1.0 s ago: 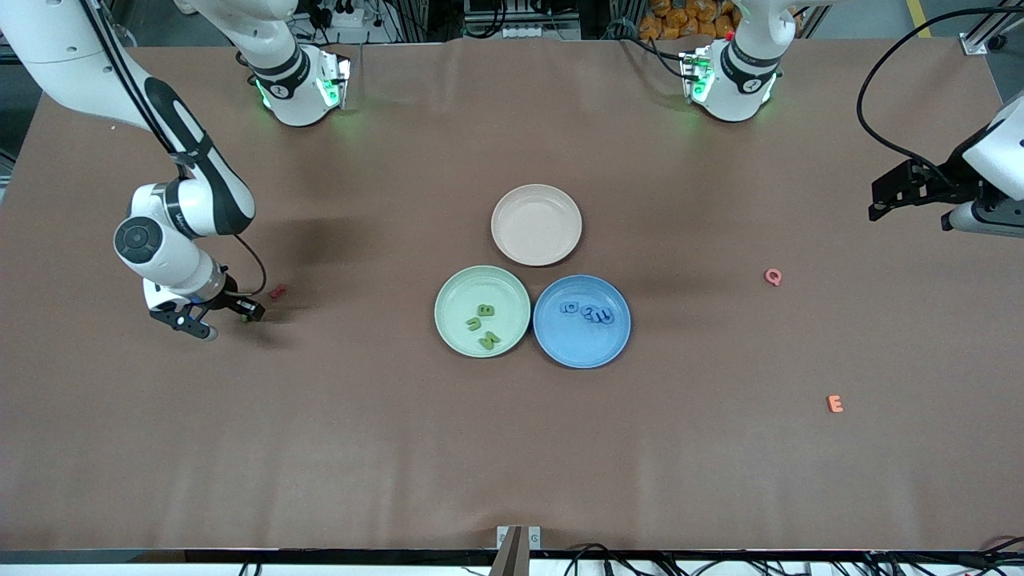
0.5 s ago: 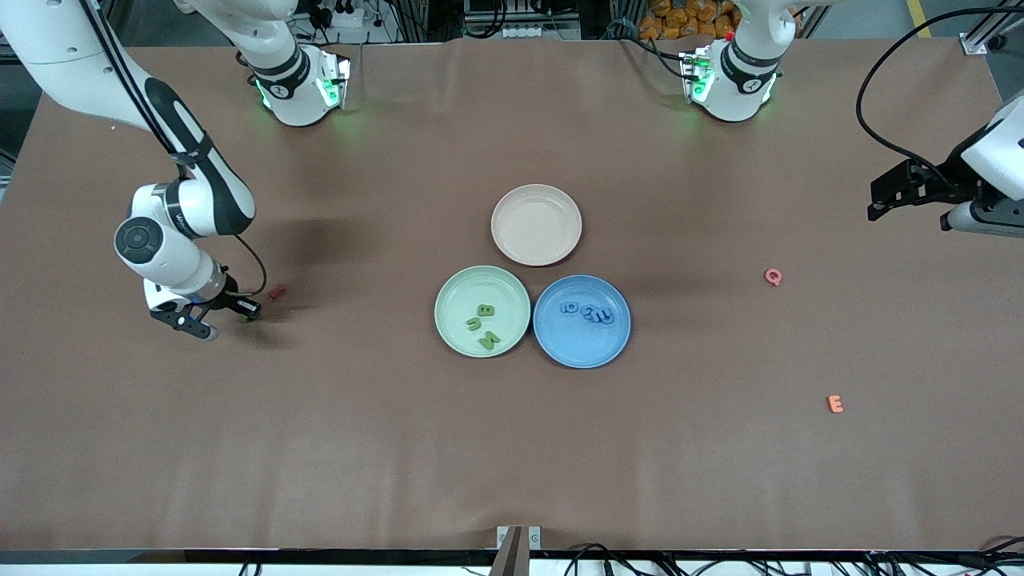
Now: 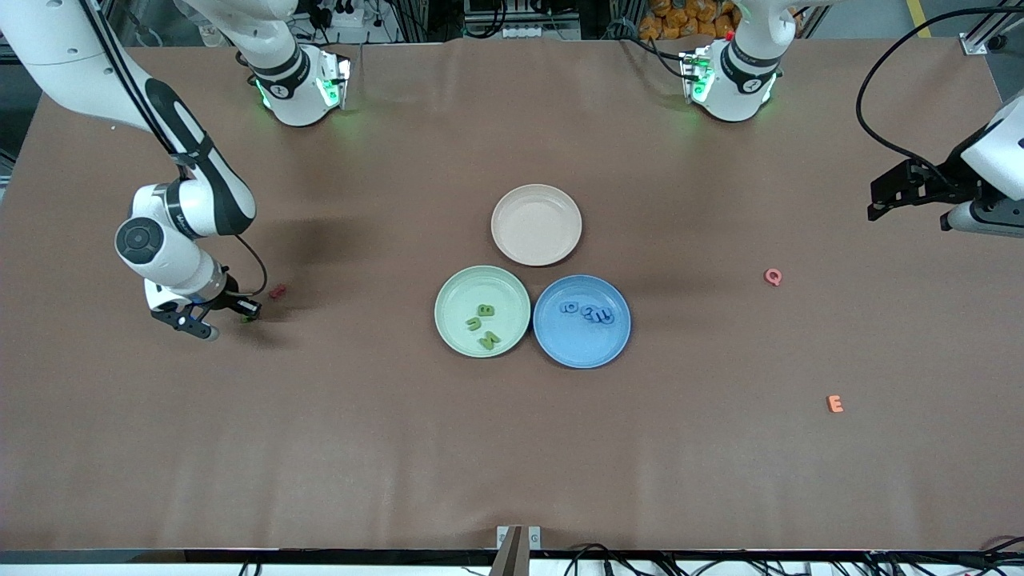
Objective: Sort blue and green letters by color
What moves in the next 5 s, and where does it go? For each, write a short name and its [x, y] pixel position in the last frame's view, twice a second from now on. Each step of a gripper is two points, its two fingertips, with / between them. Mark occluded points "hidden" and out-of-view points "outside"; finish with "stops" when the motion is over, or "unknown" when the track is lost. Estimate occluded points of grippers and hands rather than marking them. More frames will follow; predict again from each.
green letter S: hidden hidden [282, 322] [370, 315] [440, 304] [470, 304] stops
robot's right gripper: [243, 310]/[254, 315] [240, 313]/[251, 317] [277, 316]/[287, 322] [370, 309]/[380, 317] [448, 294]/[457, 303] [468, 293]/[483, 307] [421, 303]/[455, 326] [288, 348]/[329, 365] [162, 351]/[207, 362] [85, 320]/[137, 331] [22, 243]/[79, 256]

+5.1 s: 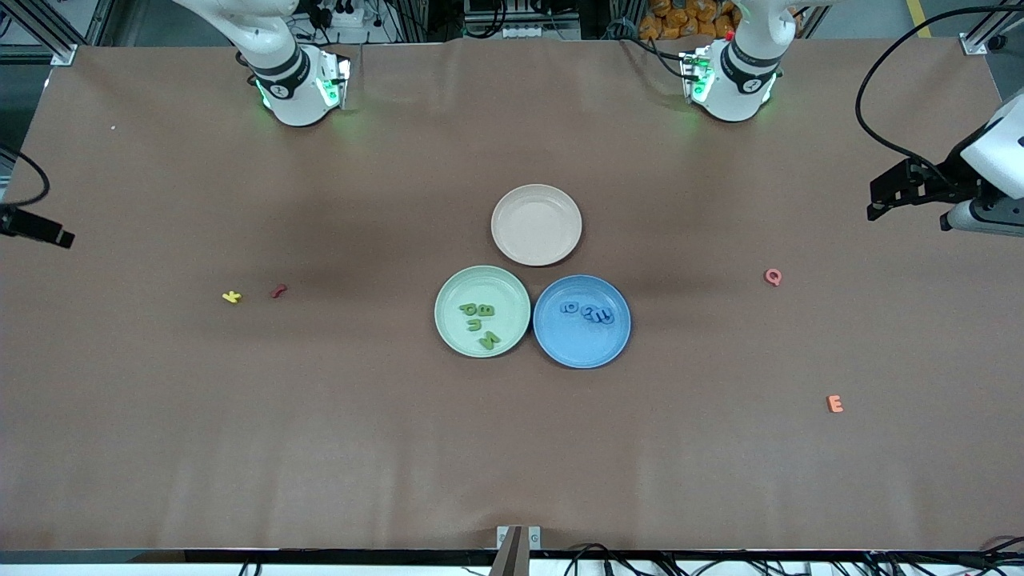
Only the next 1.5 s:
robot's right gripper: [12, 227]/[71, 241] [4, 182]/[67, 197] [51, 172]/[114, 187] [66, 195]/[126, 210]

